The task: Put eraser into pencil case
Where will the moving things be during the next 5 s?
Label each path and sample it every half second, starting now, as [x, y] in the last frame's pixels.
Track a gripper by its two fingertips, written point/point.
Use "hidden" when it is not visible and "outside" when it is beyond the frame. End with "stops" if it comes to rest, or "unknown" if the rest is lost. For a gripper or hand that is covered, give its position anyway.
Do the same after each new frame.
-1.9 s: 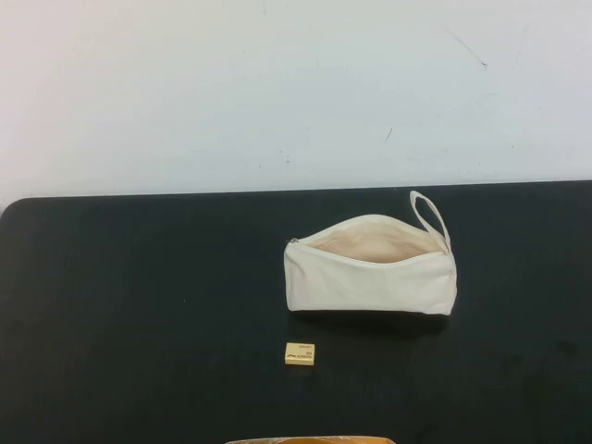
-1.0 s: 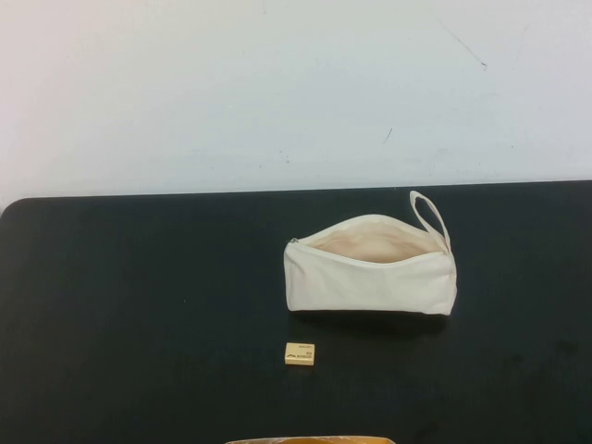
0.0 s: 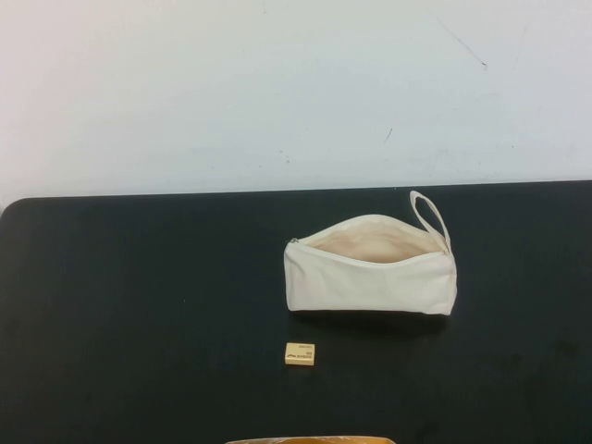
small yellow eraser: [300, 354] [300, 354] [300, 354] [300, 354] [300, 354] [300, 354] [300, 354] [299, 354] [298, 356] [294, 359] [290, 362]
robot's left gripper: outside outside outside [39, 398]/[39, 398] [109, 305]/[109, 305] [204, 322]/[205, 322] [264, 339]/[301, 349] [278, 352]/[324, 363] [283, 352]/[319, 362] [286, 351]/[314, 358] [281, 359]/[307, 365]

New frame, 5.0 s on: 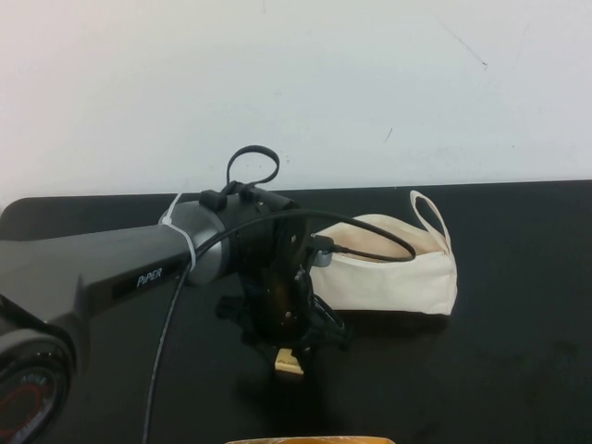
small yellow eraser: [290, 362] [335, 263] [372, 184] hidden hidden hidden hidden hidden hidden hidden hidden
robot's left gripper: [281, 359]/[307, 365] [293, 304]/[319, 314] [361, 192]/[388, 198] [347, 230]/[401, 242] [374, 76]/[377, 77] outside outside outside outside outside outside

